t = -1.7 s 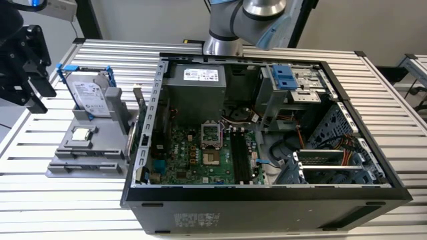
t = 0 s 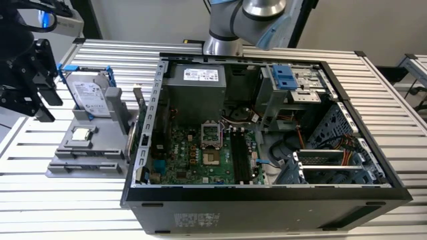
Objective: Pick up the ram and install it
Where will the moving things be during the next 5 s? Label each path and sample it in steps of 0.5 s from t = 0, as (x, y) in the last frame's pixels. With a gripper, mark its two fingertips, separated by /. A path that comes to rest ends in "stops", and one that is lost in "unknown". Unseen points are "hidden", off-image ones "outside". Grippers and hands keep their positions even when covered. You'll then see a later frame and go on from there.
gripper: (57, 88)/(36, 128) (59, 90)/(39, 130) (60, 92)/(41, 132) (62, 95)/(43, 134) (63, 97)/(44, 137) (65, 100)/(46, 139) (66, 102)/(48, 141) (68, 105)/(50, 144) (69, 108)/(52, 146) (70, 110)/(54, 149) (72, 113)/(56, 151)

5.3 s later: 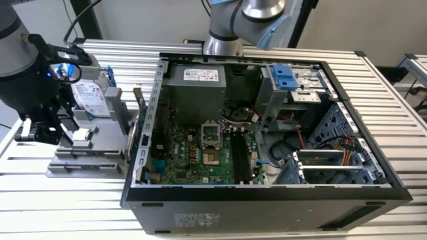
gripper: (73, 114)/(57, 152) (74, 116)/(59, 154) (76, 118)/(61, 156) (77, 121)/(63, 158) (78, 124)/(65, 161) (79, 128)/(66, 165) (80, 132)/(67, 170) (80, 135)/(67, 172) (81, 136)/(68, 174) (83, 139)/(70, 176) (84, 141)/(71, 178)

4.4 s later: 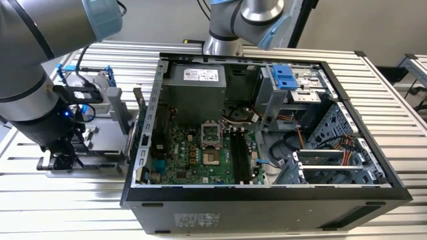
gripper: (82, 138)/(69, 175) (84, 140)/(71, 177) (84, 143)/(71, 180) (85, 145)/(72, 182) (86, 146)/(73, 183) (86, 146)/(73, 183) (82, 167)/(82, 167) stops

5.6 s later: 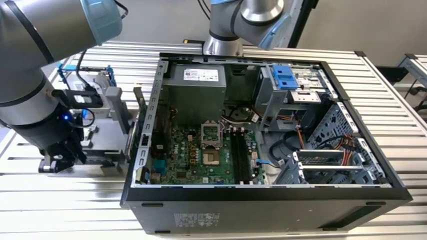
RAM stick: (79, 161) (76, 158) (74, 156) (72, 152) (69, 148) (67, 144) (64, 140) (62, 136) (59, 132) (56, 128) (51, 121)
gripper: (79, 162)/(79, 162) (77, 159)/(77, 159) (75, 157)/(75, 157) (73, 153)/(73, 153) (69, 148)/(69, 148) (66, 144)/(66, 144) (63, 140)/(63, 140) (60, 136)/(60, 136) (57, 131)/(57, 131) (53, 126)/(53, 126) (50, 121)/(50, 121)

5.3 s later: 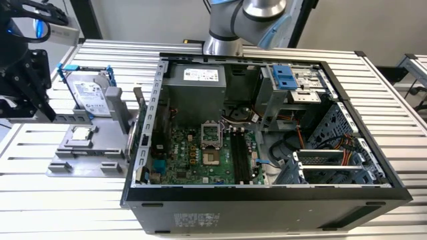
RAM stick: (49, 119) (45, 112) (42, 108) (41, 106) (45, 105) (54, 105) (65, 105) (75, 106) (87, 106) (98, 106) (109, 106)
gripper: (47, 118)/(47, 118) (42, 111)/(42, 111) (38, 105)/(38, 105) (37, 103)/(37, 103) (42, 103)/(42, 103) (53, 104)/(53, 104) (64, 104)/(64, 104) (76, 104)/(76, 104) (87, 104)/(87, 104) (98, 104)/(98, 104) (109, 105)/(109, 105)

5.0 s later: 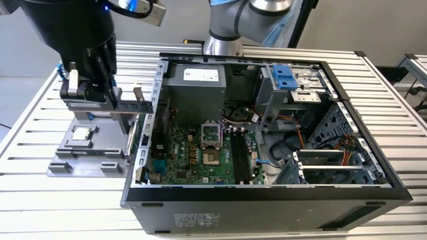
RAM stick: (109, 106) (119, 106) (130, 107) (141, 107) (153, 107) (164, 107) (175, 107) (185, 107) (196, 107) (207, 107) (217, 107)
gripper: (109, 105)/(109, 105) (120, 105)/(120, 105) (131, 105)/(131, 105) (143, 105)/(143, 105) (154, 105)/(154, 105) (165, 106)/(165, 106) (176, 106)/(176, 106) (187, 106)/(187, 106) (197, 106)/(197, 106) (208, 106)/(208, 106) (219, 106)/(219, 106)

